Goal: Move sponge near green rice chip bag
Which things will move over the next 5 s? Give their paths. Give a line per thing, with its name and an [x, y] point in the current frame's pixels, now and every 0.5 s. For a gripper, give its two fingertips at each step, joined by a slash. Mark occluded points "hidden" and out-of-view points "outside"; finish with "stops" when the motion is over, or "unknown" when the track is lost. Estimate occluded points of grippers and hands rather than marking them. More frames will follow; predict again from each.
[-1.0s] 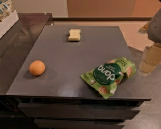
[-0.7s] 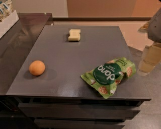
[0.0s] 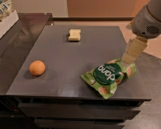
yellow sponge: [74, 35] [74, 35] [74, 35] [74, 35] [74, 35] [74, 35] [74, 35] [75, 35] [76, 34] [77, 34] [81, 33]
robot gripper with beige fingers: [124, 65]/[127, 27] [109, 59]/[115, 25] [93, 54]/[102, 25] [79, 50]/[90, 25] [71, 45]/[83, 24] [69, 40]/[81, 22] [69, 39]/[80, 23] [70, 39]/[79, 26] [72, 38]/[77, 31] [75, 37]/[78, 32] [79, 36]/[82, 32]

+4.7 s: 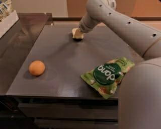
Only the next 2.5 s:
yellow sponge: [78, 34] [83, 32] [89, 35] [97, 41] [104, 49] [104, 51]
robot gripper with beige fingers: [76, 37]/[78, 33] [81, 36]/[83, 31] [89, 39]/[91, 34] [98, 45]/[100, 39] [106, 54]/[107, 48] [106, 55]/[108, 49]

